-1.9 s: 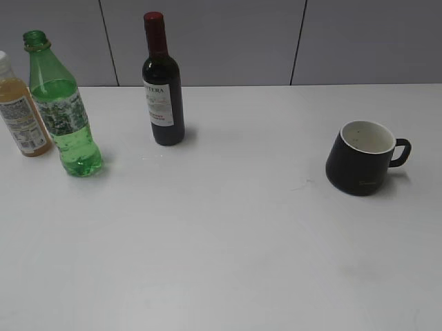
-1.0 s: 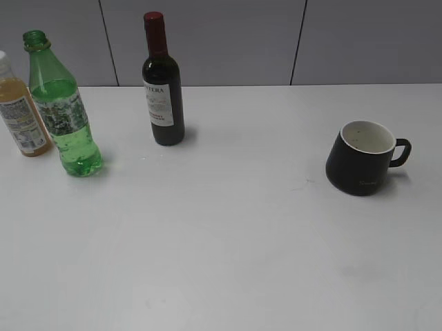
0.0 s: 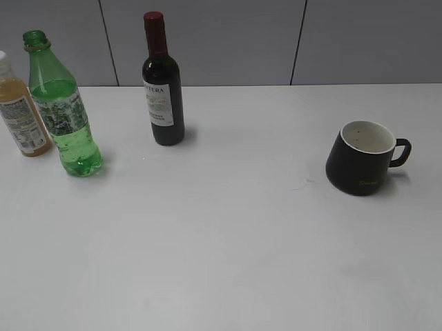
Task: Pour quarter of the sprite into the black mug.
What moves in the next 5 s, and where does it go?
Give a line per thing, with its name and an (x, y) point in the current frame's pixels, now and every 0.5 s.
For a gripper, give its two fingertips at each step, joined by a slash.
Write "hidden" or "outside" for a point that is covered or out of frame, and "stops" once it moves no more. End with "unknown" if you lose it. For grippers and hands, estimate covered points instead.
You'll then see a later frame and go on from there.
robot's right gripper: outside outside outside outside outside outside (434, 161)/outside (425, 165)/outside (415, 173)/outside (412, 161)/outside (405, 163)/outside

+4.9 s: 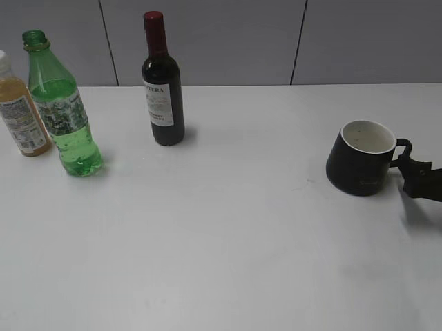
black mug: (363, 158) (363, 158) (363, 158) (363, 158) (363, 158) (363, 158) (363, 158) (371, 157) (378, 149) (369, 142) (303, 150)
robot's right gripper: (406, 163)/outside (404, 161)/outside (402, 158)/outside (400, 153)/(441, 150) (397, 151)/(437, 147) (394, 148)/(432, 144) (393, 149)/(428, 146) (407, 148)/(412, 147) (411, 149)/(414, 148) (411, 122)/(414, 122) (331, 124)/(333, 124)

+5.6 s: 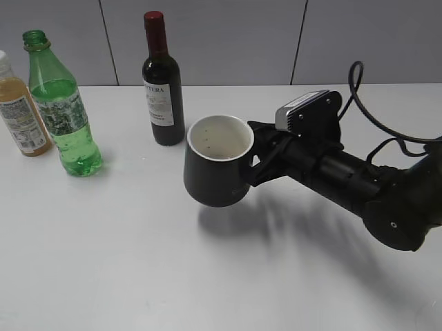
black mug: (220, 161) (198, 178) (186, 192) (194, 203) (201, 204) (201, 201) stops
robot's right gripper: (244, 129)/(246, 128) (213, 144)/(215, 143) (205, 158)/(207, 157) (206, 165)/(208, 164) (227, 169)/(229, 167) (226, 174)/(246, 159) (259, 176)/(280, 162) (304, 119)/(331, 112) (308, 131)/(335, 127) (338, 106)/(366, 99) (385, 131)/(416, 126)

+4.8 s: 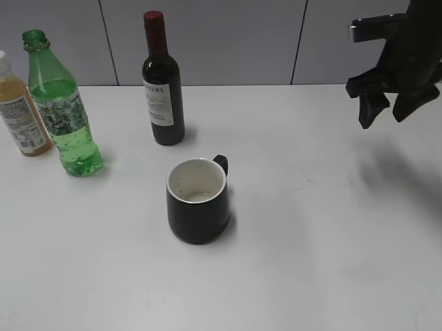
robot's right gripper: (370, 124)/(400, 119) (394, 116)/(427, 113) outside outside outside outside outside stops

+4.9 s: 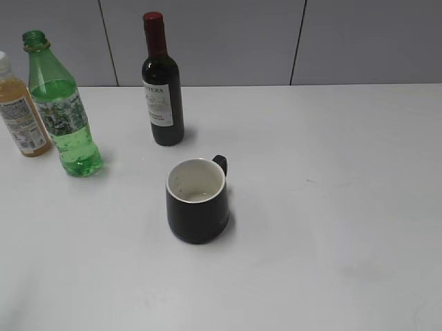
green Sprite bottle: (63, 110) (63, 110) (63, 110) (63, 110) (63, 110) (63, 110) (63, 110) (65, 107) (67, 105) (66, 104) (67, 101)
robot's left gripper: outside outside outside outside outside/(38, 89) (16, 108)/(60, 116) (28, 109)/(70, 116) (42, 110)/(81, 116) (55, 106)/(92, 112) (63, 99)/(98, 105) (69, 98)/(95, 102)

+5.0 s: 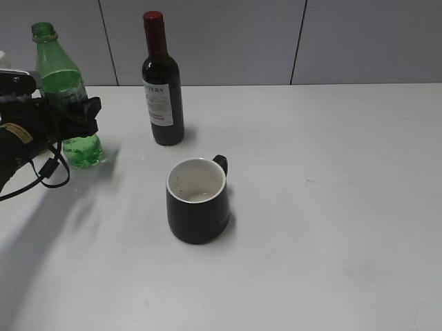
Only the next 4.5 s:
green Sprite bottle: (67, 101) (63, 103) (56, 109) (54, 112) (52, 116) (52, 119) (59, 123) (66, 132) (70, 133) (75, 131)
robot's left gripper: (69, 98)/(95, 102) (69, 98)/(95, 102) (48, 101)/(77, 107) (21, 100)/(56, 108) (32, 109)/(70, 124) (37, 99)/(73, 121) (42, 92)/(71, 121) (51, 102)/(73, 132) (63, 97)/(80, 128) (77, 104)/(90, 134)

